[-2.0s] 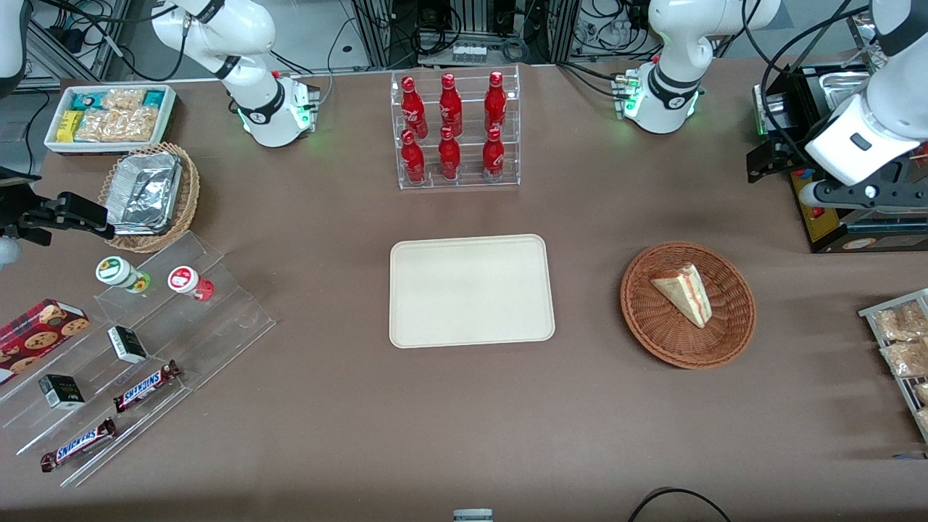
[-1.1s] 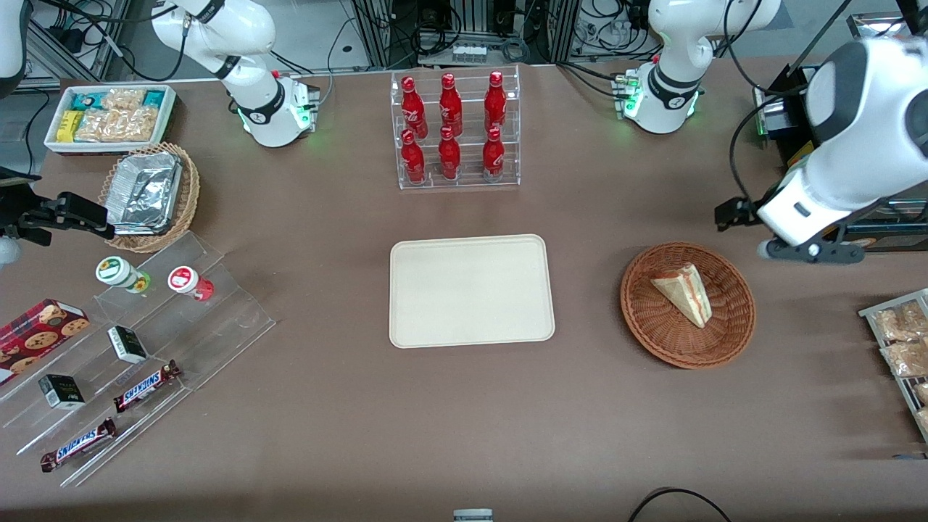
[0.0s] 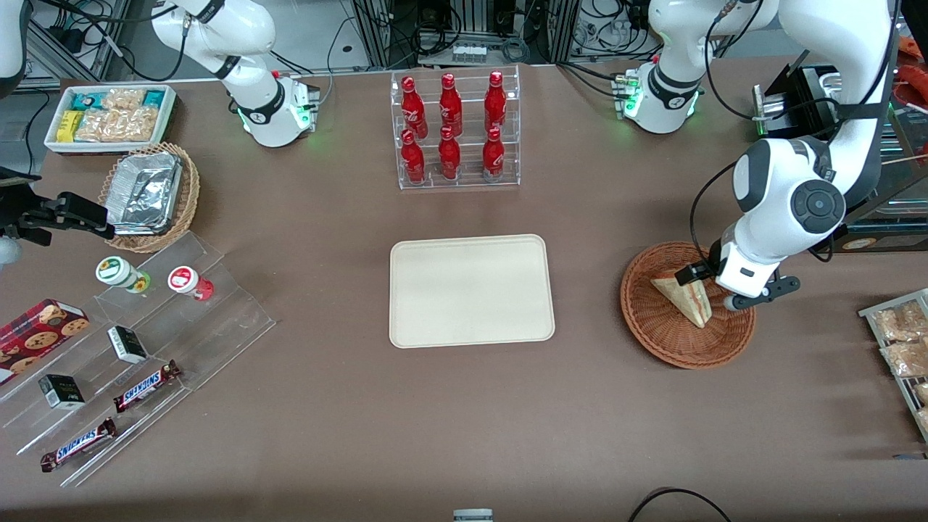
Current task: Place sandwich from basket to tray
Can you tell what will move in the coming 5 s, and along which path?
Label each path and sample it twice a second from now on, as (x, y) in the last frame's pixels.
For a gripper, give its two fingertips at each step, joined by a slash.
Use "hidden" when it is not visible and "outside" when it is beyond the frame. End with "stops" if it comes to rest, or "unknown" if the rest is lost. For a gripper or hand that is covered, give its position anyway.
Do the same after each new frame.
triangular sandwich: (684, 293) (684, 293) (684, 293) (684, 293) (677, 297) (670, 302) (615, 308) (553, 306) (492, 302) (470, 294) (468, 288)
gripper: (683, 281)/(721, 268) (682, 294)/(712, 270) (676, 296)/(705, 273) (670, 293)/(697, 272) (675, 285)/(685, 278) (671, 285)/(677, 282) (614, 286)/(621, 284) (539, 285)/(546, 285) (488, 284)/(494, 284) (465, 278)/(471, 278) (467, 270)/(474, 270)

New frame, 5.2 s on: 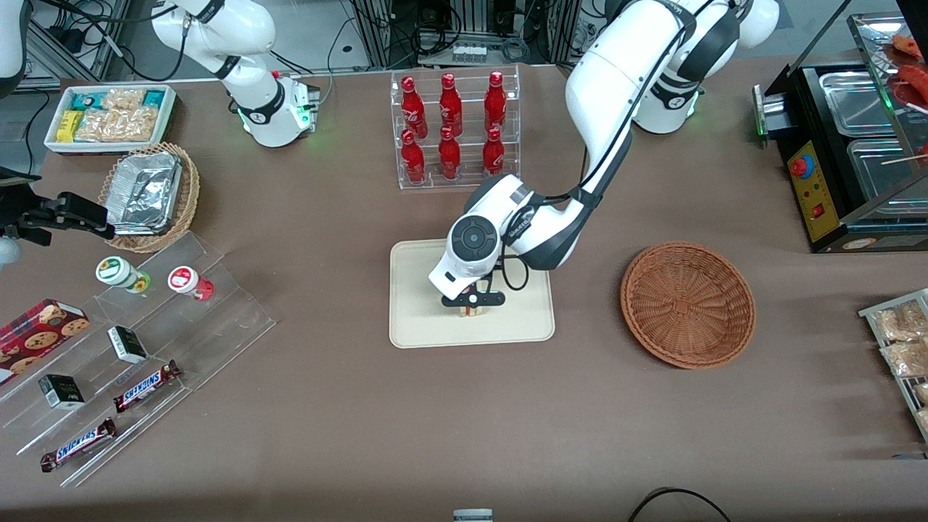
gripper: (468, 270)/(474, 270) (467, 270)/(474, 269) (453, 269)/(483, 267) (448, 268)/(488, 265) (486, 262)/(532, 264) (569, 268)/(618, 278) (628, 267)/(679, 279) (652, 269)/(705, 278) (688, 269)/(741, 275) (731, 248)/(786, 255) (753, 223)/(809, 229)

